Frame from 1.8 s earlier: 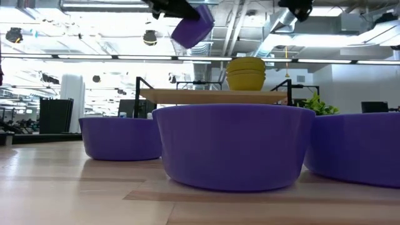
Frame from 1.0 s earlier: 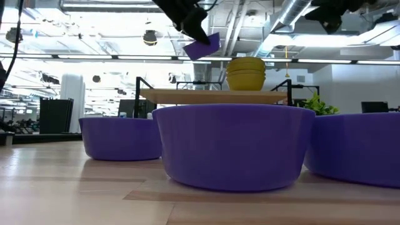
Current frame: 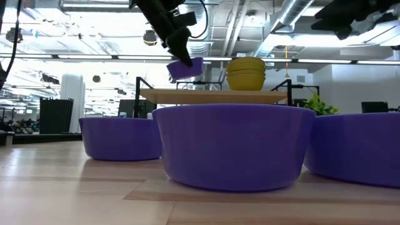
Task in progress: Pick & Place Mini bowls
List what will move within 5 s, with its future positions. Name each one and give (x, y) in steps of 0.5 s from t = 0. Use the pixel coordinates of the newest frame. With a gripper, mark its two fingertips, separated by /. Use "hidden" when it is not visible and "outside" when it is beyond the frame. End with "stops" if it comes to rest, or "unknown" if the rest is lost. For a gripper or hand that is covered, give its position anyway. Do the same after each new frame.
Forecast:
purple mini bowl: (186, 69) (185, 71) (186, 77) (185, 80) (185, 82) (186, 85) stops
robot's left gripper: (192, 69)/(192, 69) (192, 70)/(192, 70) (193, 77)/(193, 77) (193, 83)/(193, 83) (193, 83)/(193, 83) (194, 81)/(195, 81) (196, 47)/(199, 44) (204, 29)/(205, 23) (196, 26)/(196, 18) (185, 21)/(183, 6) (164, 39)/(161, 21)

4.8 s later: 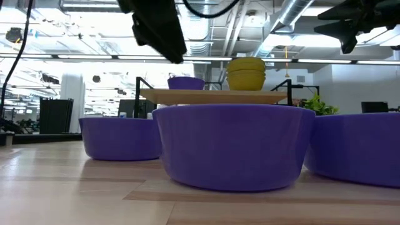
purple mini bowl: (124, 139) (124, 139) (124, 139) (124, 139) (124, 139) (124, 139) (121, 112) (155, 44) (187, 4) (188, 17) (185, 31)
robot's left gripper: (171, 35)/(168, 17) (130, 46)/(124, 29) (100, 65)/(87, 47) (105, 81)/(78, 65) (96, 106)/(70, 99) (97, 121)/(77, 117) (86, 110)/(86, 110) outside outside (197, 16)/(197, 16) (191, 39)/(191, 39)

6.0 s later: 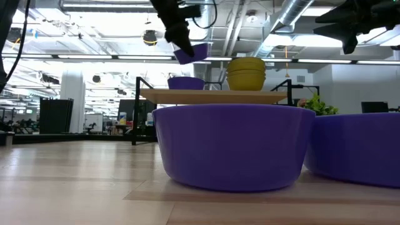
purple mini bowl: (191, 54) (188, 62) (186, 67) (186, 70) (186, 72) (186, 76) (186, 82) stops
robot's left gripper: (194, 61)/(194, 61) (189, 68)/(188, 68) (188, 73)/(188, 73) (186, 73)/(186, 73) (188, 77)/(188, 77) (188, 78)/(187, 78) (190, 74)/(188, 74) (196, 49)/(194, 45) (201, 20)/(198, 10) outside outside

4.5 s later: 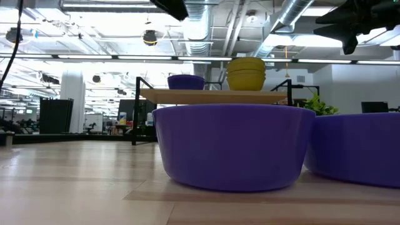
purple mini bowl: (234, 147) (234, 147) (234, 147) (234, 147) (225, 146) (204, 127) (211, 43) (209, 5) (203, 2) (196, 8) (190, 28)
robot's left gripper: outside outside (138, 28)/(79, 3) (162, 40)/(103, 27) (170, 83)/(122, 77) (139, 77)/(137, 76) outside outside outside (206, 20)/(207, 20) (199, 44)/(200, 44)

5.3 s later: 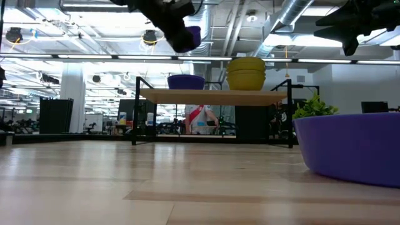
purple mini bowl: (186, 39) (186, 57) (187, 67) (188, 67) (186, 69) (185, 73) (186, 81) stops
robot's left gripper: (196, 53)/(196, 53) (195, 74)/(195, 74) (196, 77)/(196, 77) (196, 76)/(196, 76) (196, 76)/(196, 76) (196, 74)/(197, 75) (198, 58)/(201, 59) (209, 34)/(213, 29) (214, 16)/(217, 7) (213, 10)/outside (178, 11)/outside
robot's right gripper: (315, 25)/(313, 34) (314, 25)/(313, 34) (314, 26)/(313, 34) (313, 29)/(312, 37) (313, 30)/(312, 38) (313, 30)/(312, 37) (313, 30)/(312, 37) (313, 30)/(312, 37) (313, 28)/(313, 37) (315, 11)/(313, 23) outside

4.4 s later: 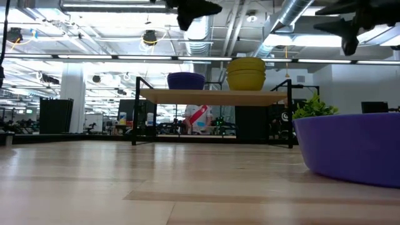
purple mini bowl: (375, 149) (375, 149) (375, 149) (375, 149) (375, 149) (375, 149) (375, 149) (373, 149) (362, 148) (351, 143) (325, 129)
robot's left gripper: (217, 3)/outside (186, 2)/outside (155, 23)/(148, 6) (142, 23)/(132, 5) stops
robot's right gripper: (314, 17)/(312, 27) outside outside (322, 6)/(315, 23) (374, 22)/(354, 45) outside outside outside outside outside/(390, 161) outside/(376, 148)

